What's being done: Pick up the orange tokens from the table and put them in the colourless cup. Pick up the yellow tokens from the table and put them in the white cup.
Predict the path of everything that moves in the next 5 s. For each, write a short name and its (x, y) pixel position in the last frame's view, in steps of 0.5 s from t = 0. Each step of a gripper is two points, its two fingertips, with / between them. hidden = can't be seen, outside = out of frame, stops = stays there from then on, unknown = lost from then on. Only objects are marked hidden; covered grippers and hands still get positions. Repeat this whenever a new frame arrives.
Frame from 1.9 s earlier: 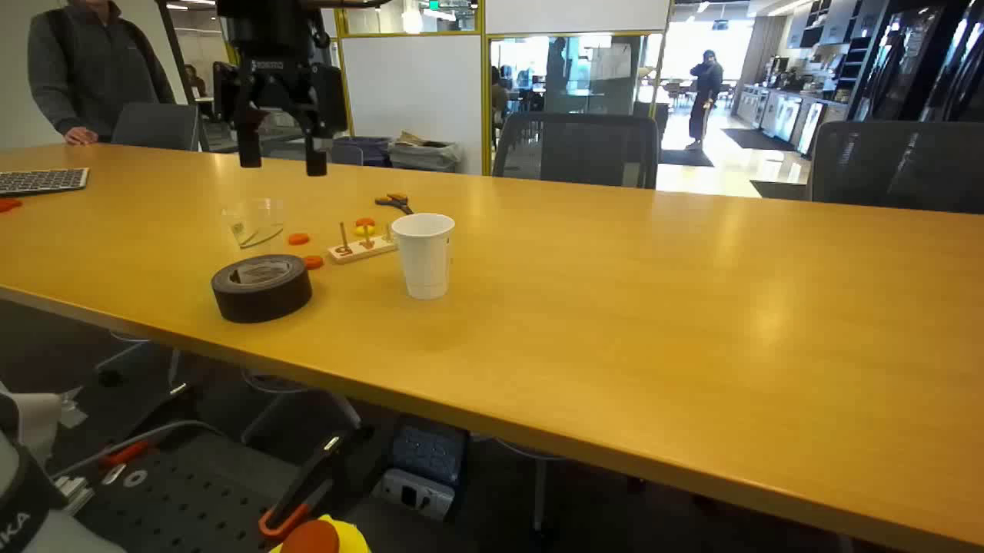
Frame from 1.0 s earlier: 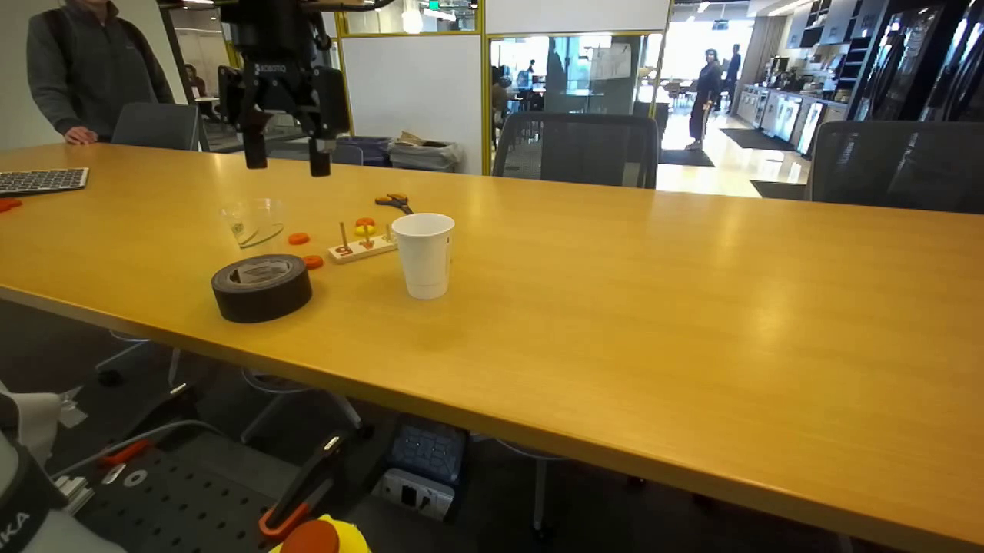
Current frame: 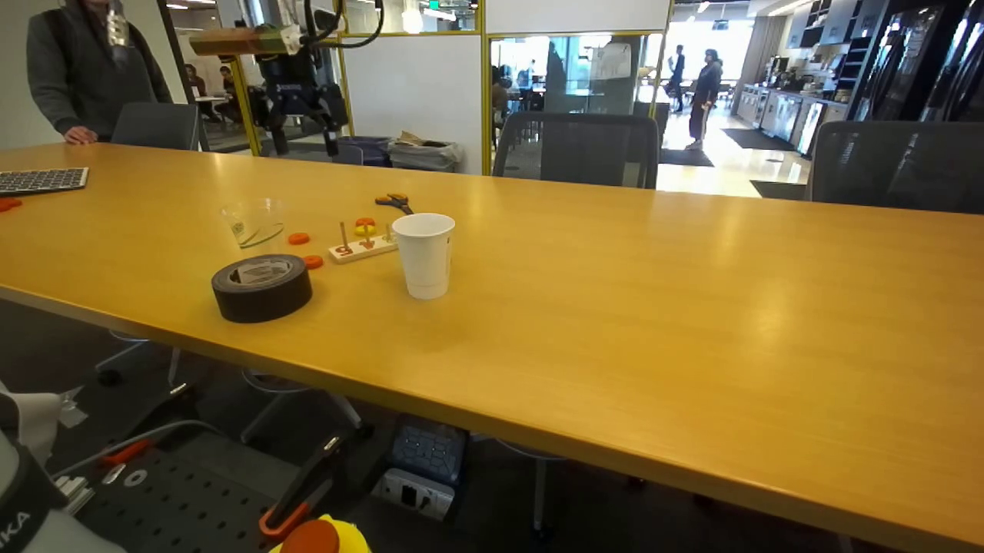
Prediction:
orange token: (364, 223) (364, 223) (364, 223) (364, 223) (364, 223) (365, 222) (367, 222) (363, 189) (331, 144) (292, 144) (269, 163)
gripper: (333, 156)/(287, 155) (347, 176)/(301, 175) (364, 201)/(321, 201) (379, 211)/(338, 212) (389, 217)/(350, 219) (389, 222)/(353, 224) (379, 225)/(361, 226) (377, 198)/(359, 199) (350, 138)/(328, 139) (306, 143)/(280, 140) (280, 185)/(253, 181)

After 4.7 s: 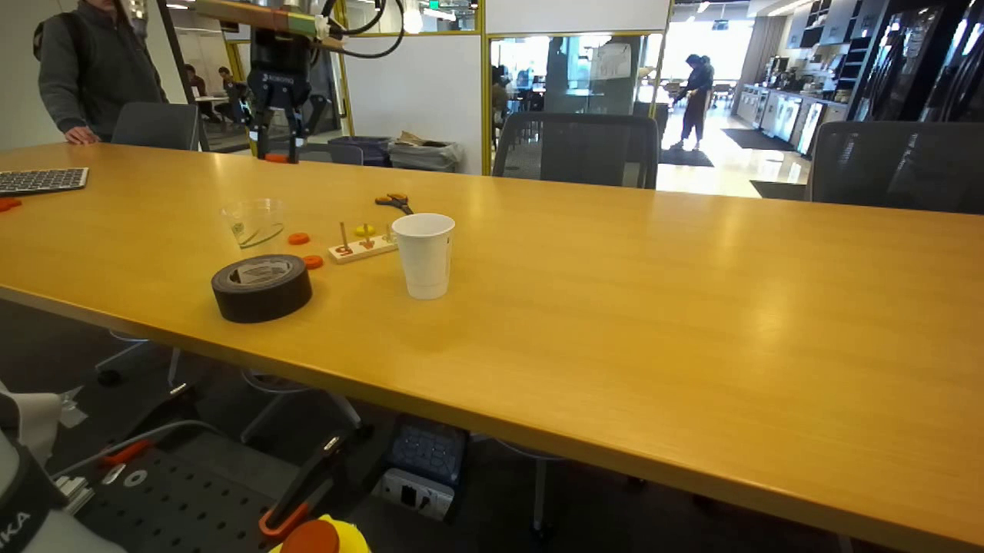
orange token: (277, 157) (263, 169) (249, 181) (238, 190) hidden hidden hidden hidden hidden hidden hidden
gripper: (294, 164)/(267, 161) (270, 193)/(243, 189) (254, 195)/(227, 191) (261, 196)/(229, 191) (296, 187)/(241, 182) (304, 177)/(252, 179) (291, 204)/(245, 203) (295, 217)/(252, 218) (310, 231)/(270, 231) (317, 233)/(277, 233) (307, 238)/(285, 237)

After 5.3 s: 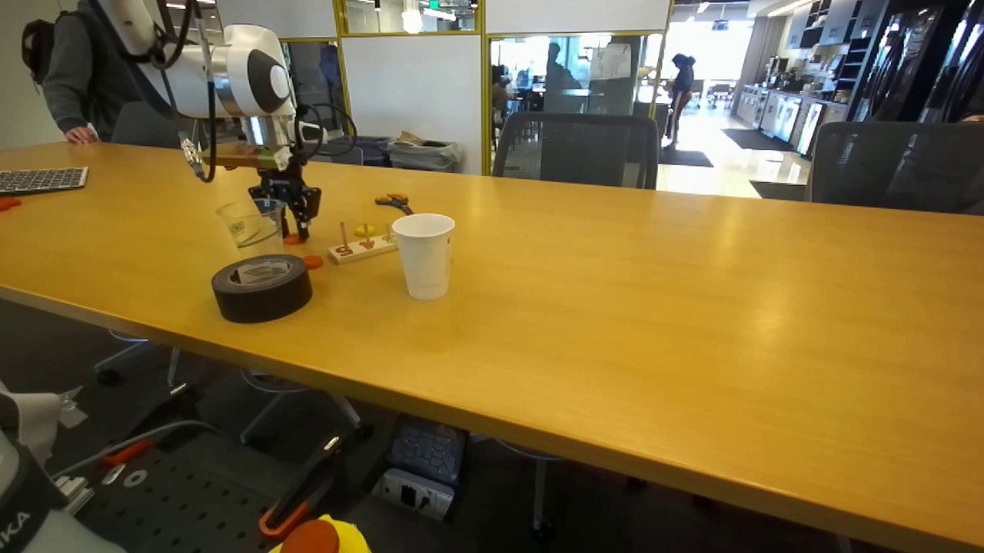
orange token: (294, 238) (290, 200) (286, 161) (279, 135) (262, 158) (247, 178) (244, 186) (240, 194) (255, 233) (264, 258) (264, 258)
gripper: (304, 238)/(287, 237) (307, 218)/(290, 217) (314, 148)/(295, 149) (297, 133)/(274, 132) (289, 168)/(265, 166) (256, 181)/(230, 176) (248, 191)/(222, 185) (255, 198)/(230, 192) (274, 195)/(228, 185) (323, 168)/(278, 163) (355, 171)/(322, 169)

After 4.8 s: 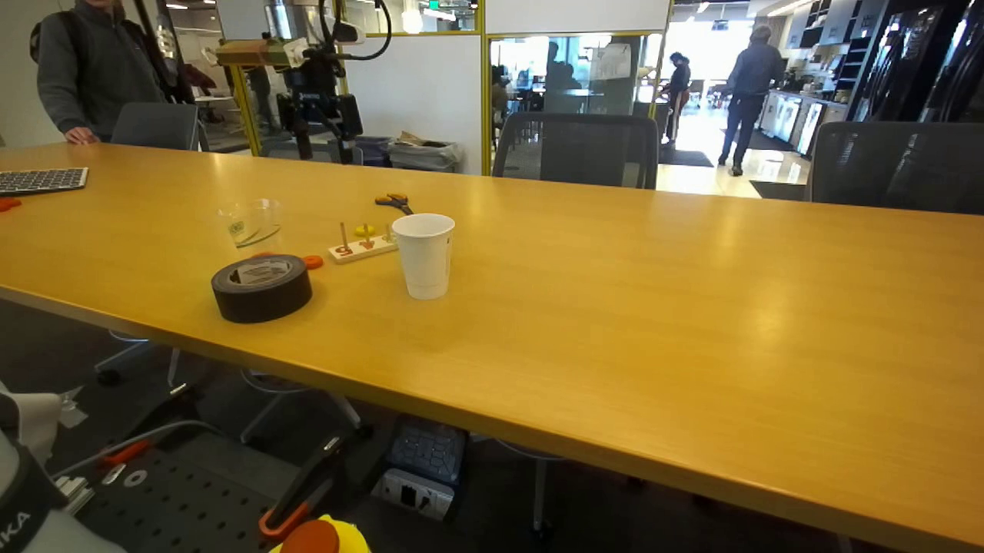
orange token: (264, 258) (264, 258) (264, 258) (264, 258) (254, 259) (245, 261) (233, 265) (226, 269) hidden hidden hidden
clear plastic cup: (255, 233) (255, 233) (255, 233) (253, 234) (250, 234) (246, 235) (229, 239) (217, 243) stops
gripper: (348, 164)/(309, 160) (353, 188)/(331, 186) (320, 206)/(308, 200) (305, 221)/(293, 209) (309, 233)/(292, 220) (313, 243)/(291, 228) (313, 249)/(290, 234) (313, 247)/(289, 231) (309, 248)/(284, 233) (300, 258)/(274, 242) (301, 268)/(274, 253)

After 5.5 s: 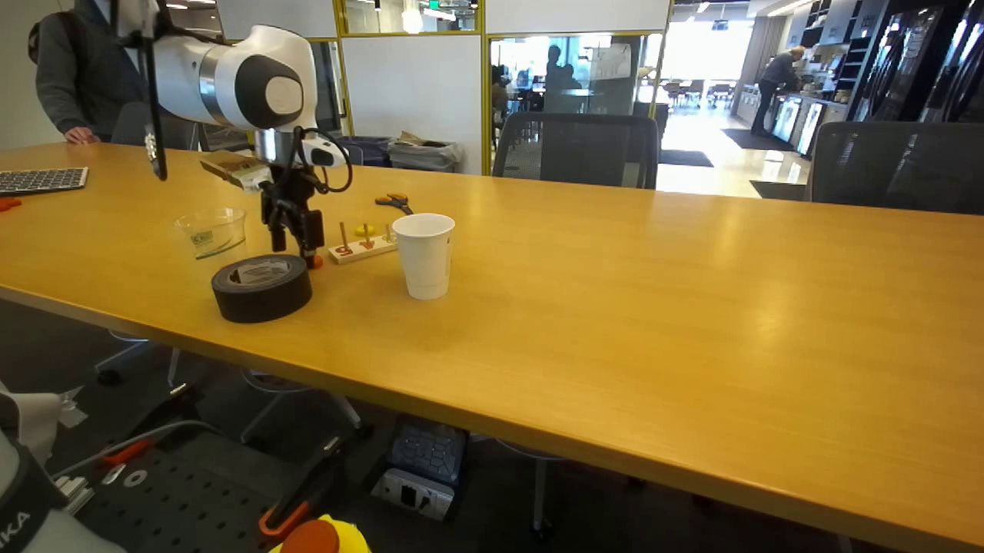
orange token: (311, 263) (311, 263) (311, 263) (309, 260) (299, 224) (265, 186) (209, 179) (190, 195) (186, 204) (210, 249) (221, 269)
gripper: (307, 268)/(280, 252) (320, 268)/(291, 254) (322, 269)/(296, 258) (318, 265)/(304, 259) (322, 240)/(307, 236) (280, 184)/(262, 182) (224, 181)/(201, 177) (211, 201)/(188, 197) (205, 209)/(182, 205) (217, 209)/(183, 203) (260, 189)/(214, 187)

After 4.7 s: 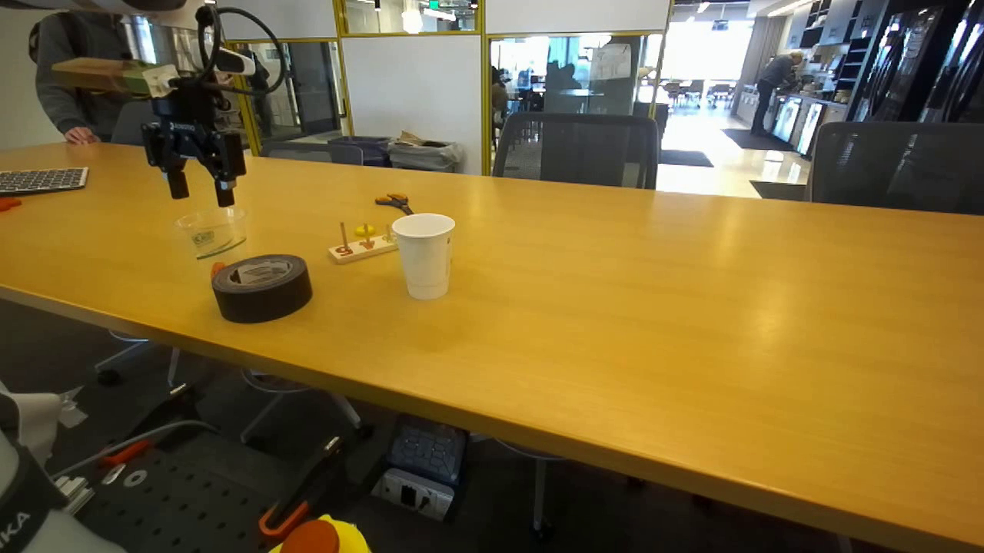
yellow token: (364, 230) (364, 230) (364, 230) (364, 230) (364, 230) (364, 230) (367, 230) (369, 230) (373, 223) (389, 188) (411, 165)
gripper: (227, 205)/(185, 199) (279, 181)/(232, 182) (310, 193)/(260, 195) (333, 210)/(285, 211) (360, 218)/(315, 220) (386, 220)/(344, 225) (388, 227)/(346, 231) (385, 231)/(353, 234) (383, 230)/(364, 231) (398, 187)/(379, 189) (429, 159)/(408, 161)

